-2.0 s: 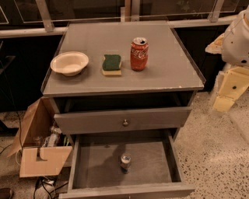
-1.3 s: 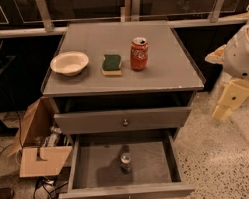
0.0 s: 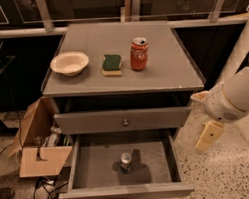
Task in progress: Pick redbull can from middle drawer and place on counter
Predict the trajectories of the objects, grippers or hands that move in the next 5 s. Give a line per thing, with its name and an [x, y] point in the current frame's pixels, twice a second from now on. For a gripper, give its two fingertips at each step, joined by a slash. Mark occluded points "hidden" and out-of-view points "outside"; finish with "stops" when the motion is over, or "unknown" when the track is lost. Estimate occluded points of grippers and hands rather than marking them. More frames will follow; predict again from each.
white robot gripper with yellow fingers: [191, 97]/[198, 152] [186, 111]/[192, 163] [183, 122]/[188, 171] [181, 125]/[185, 172] [178, 134]/[178, 179] [175, 143]/[171, 186] [174, 145]/[168, 186] [170, 145]/[164, 184] [169, 146]/[163, 184] [164, 145]/[157, 182] [158, 143]/[151, 180]

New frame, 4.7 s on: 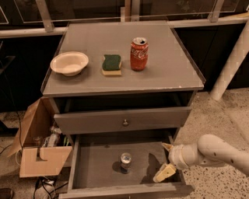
white robot gripper with yellow fingers: [162, 144]/[154, 181] [156, 143]/[150, 179] [152, 143]/[146, 179] [149, 143]/[143, 178] [144, 142]/[138, 176] [143, 142]/[137, 177] [139, 142]/[132, 177] [134, 143]/[128, 178] [133, 146]/[127, 180] [131, 147]/[126, 181] [129, 151]/[125, 176]

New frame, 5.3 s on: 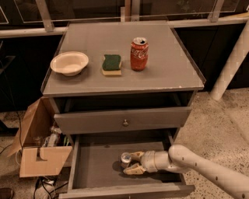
Red Bull can: [126, 163] [126, 160] [126, 160] [125, 159] [124, 157] [125, 156] [128, 154] [137, 148] [144, 143] [146, 138] [150, 132]
white robot gripper with yellow fingers: [127, 155]/[124, 171] [127, 156]/[124, 168] [127, 156]/[124, 168] [126, 154]/[123, 166] [125, 153]/[122, 164] [127, 152]/[123, 164] [129, 150]/[126, 162] [138, 144]/[134, 156] [145, 140]/[140, 152] [147, 135]/[142, 146] [151, 129]/[146, 140]

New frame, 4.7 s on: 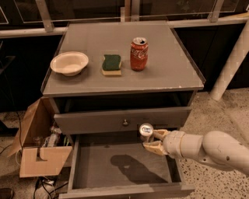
Red Bull can: [147, 136] [151, 130] [156, 123] [168, 106] [168, 106] [171, 98] [174, 89] [177, 76] [178, 64] [178, 54] [179, 47]
white robot gripper with yellow fingers: [148, 133]/[143, 145] [153, 127]/[147, 138] [158, 120]/[152, 132] [170, 103]/[163, 115] [170, 103]/[163, 115] [173, 95]/[166, 107] [176, 87]/[168, 99] [179, 75]/[171, 86] [181, 64]/[172, 76] [181, 54]/[173, 65] [181, 47]/[173, 57]

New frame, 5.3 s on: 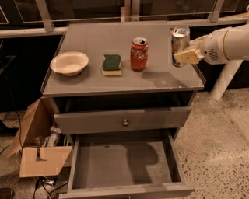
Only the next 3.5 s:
Red Bull can: [180, 47] [180, 46] [179, 46] [177, 52] [175, 58] [176, 60] [175, 61] [175, 62]
white robot gripper with yellow fingers: [182, 47]/[174, 56] [181, 46]/[174, 55] [179, 46]/[173, 54] [177, 52]/[171, 59] [176, 57]/[170, 65] [176, 60]/[170, 67] [175, 61]/[170, 68] [175, 61]/[168, 69]

